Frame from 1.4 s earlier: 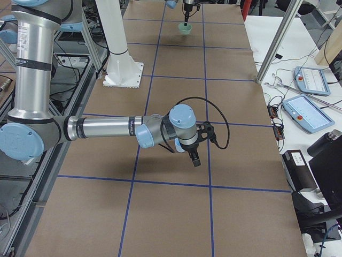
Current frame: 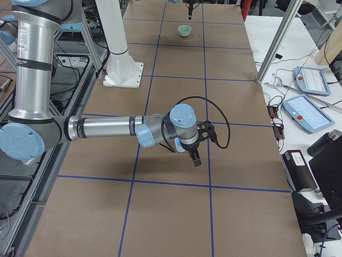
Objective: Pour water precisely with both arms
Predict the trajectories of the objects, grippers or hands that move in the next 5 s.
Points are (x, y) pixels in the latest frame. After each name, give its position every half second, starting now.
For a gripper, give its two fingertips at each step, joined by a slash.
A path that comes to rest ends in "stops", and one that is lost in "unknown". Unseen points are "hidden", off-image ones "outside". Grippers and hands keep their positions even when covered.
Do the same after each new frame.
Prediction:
robot's left gripper: (191, 19)/(190, 22) (196, 6)/(194, 10) (195, 1)/(194, 6) (194, 2)/(193, 6) (193, 2)/(192, 6) (193, 2)/(192, 6) outside/(191, 3) outside/(191, 0) outside outside outside
robot's right gripper: (191, 146)/(197, 163) (191, 146)/(197, 163) (190, 146)/(194, 163) (190, 144)/(194, 161) (190, 145)/(194, 161) (190, 146)/(195, 163) (189, 148)/(194, 165) (184, 152)/(188, 170) (179, 155)/(181, 173) (180, 153)/(183, 171) (182, 153)/(185, 171)

